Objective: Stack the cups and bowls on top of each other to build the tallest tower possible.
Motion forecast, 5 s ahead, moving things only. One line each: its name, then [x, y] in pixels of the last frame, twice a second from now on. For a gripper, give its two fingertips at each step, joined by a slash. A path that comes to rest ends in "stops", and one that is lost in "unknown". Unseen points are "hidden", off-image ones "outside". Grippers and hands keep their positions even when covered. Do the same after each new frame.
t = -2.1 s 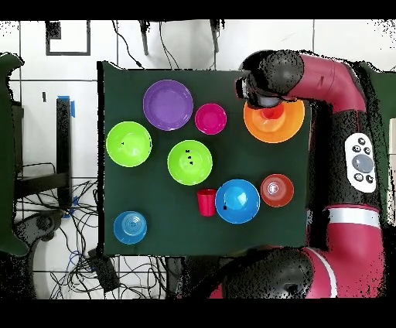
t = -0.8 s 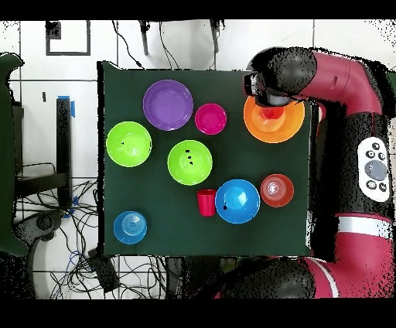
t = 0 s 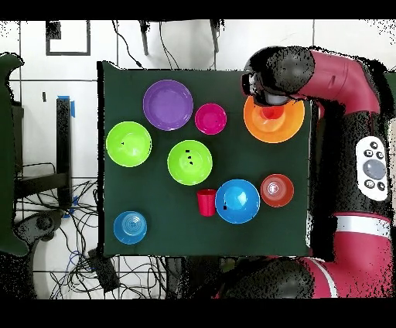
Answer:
gripper: [252, 87]/[265, 85] [248, 87]/[261, 85] [238, 89]/[251, 87] [232, 94]/[245, 92] [232, 94]/[245, 92] [230, 91]/[243, 90] [233, 88]/[246, 86] [234, 88]/[247, 87] [233, 91]/[246, 90] [234, 95]/[247, 94] [242, 96]/[254, 94]

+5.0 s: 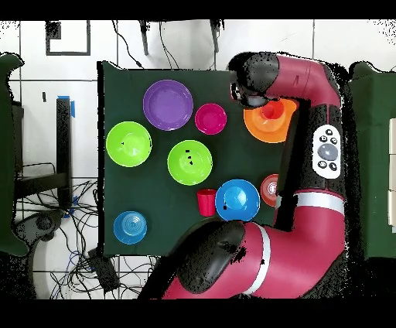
gripper: [241, 96]/[254, 94] [240, 94]/[253, 93] [236, 92]/[249, 92] [236, 96]/[249, 96] [235, 101]/[247, 101] [235, 103]/[247, 103] [240, 101]/[252, 99] [240, 100]/[253, 99] [239, 99]/[251, 98] [239, 101]/[251, 100] [237, 105]/[249, 105]

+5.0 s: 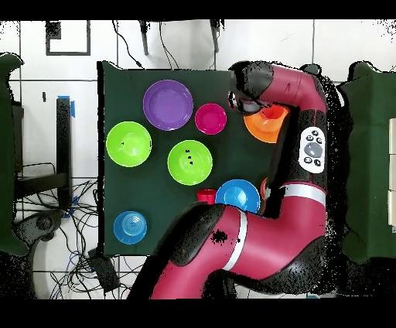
large orange bowl: [274, 113] [274, 113] [274, 113] [274, 113] [274, 113] [274, 113] [275, 113] [275, 113] [278, 112] [281, 112] [283, 111]
small red-orange cup: [272, 109] [272, 109] [272, 109] [272, 109] [272, 109] [272, 109] [272, 109] [273, 109] [276, 109] [279, 108] [281, 108]
gripper: [237, 106]/[249, 105] [236, 109]/[248, 108] [241, 107]/[252, 106] [241, 107]/[253, 106] [241, 108]/[252, 107] [240, 109]/[252, 109] [239, 111]/[251, 110] [240, 111]/[251, 110] [244, 110]/[250, 109] [253, 104]/[253, 104] [253, 103]/[253, 103]

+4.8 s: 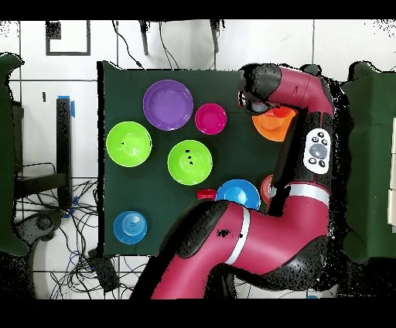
large orange bowl: [283, 111] [283, 111] [280, 109] [276, 107] [273, 106] [272, 105] [271, 105] [269, 103] [265, 102] stops
small red-orange cup: [281, 108] [281, 108] [279, 106] [274, 103] [270, 101] [270, 101] [269, 101] [266, 100] [259, 100] stops
gripper: [253, 103]/[253, 103] [253, 103]/[253, 103] [251, 104]/[251, 104] [246, 103]/[246, 103] [243, 102]/[243, 102] [243, 102]/[243, 102] [242, 101]/[242, 101] [240, 101]/[240, 101] [237, 101]/[237, 101] stops

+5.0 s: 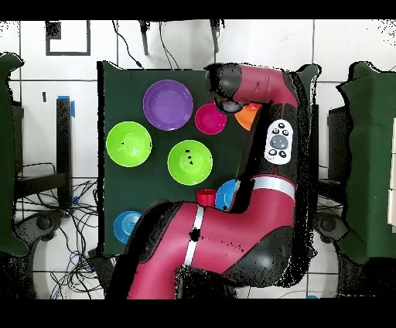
large orange bowl: [263, 101] [258, 101] [252, 101] [248, 100] [247, 100] [246, 100] [241, 99] [236, 99] [234, 99] [232, 97] [231, 97]
small pink bowl: [211, 119] [211, 119] [210, 119] [208, 120] [207, 120] [207, 121] [204, 124] [202, 127] stops
gripper: [234, 102]/[234, 102] [229, 102]/[229, 102] [223, 102]/[223, 102] [219, 101]/[219, 101] [218, 101]/[218, 101] [217, 101]/[217, 101] [213, 100]/[213, 100] [209, 102]/[209, 102] [207, 99]/[207, 99] [206, 97]/[206, 97] [204, 96]/[204, 96]

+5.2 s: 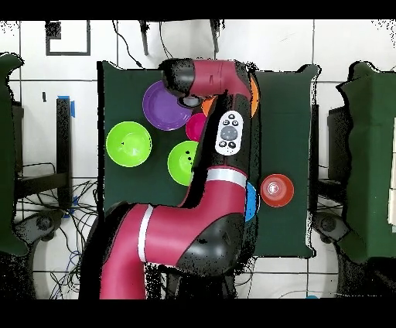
large orange bowl: [230, 97] [226, 96] [223, 95] [222, 95] stops
purple bowl: [168, 105] [168, 105] [168, 105] [168, 105] [162, 108] stops
gripper: [203, 96]/[203, 96] [199, 95]/[199, 95] [196, 94]/[196, 94] [196, 94]/[196, 94] [187, 95]/[199, 96] [187, 95]/[198, 96] [205, 87]/[217, 90] [215, 72]/[229, 75] [216, 68]/[229, 72] [216, 70]/[230, 74] [216, 72]/[230, 76]

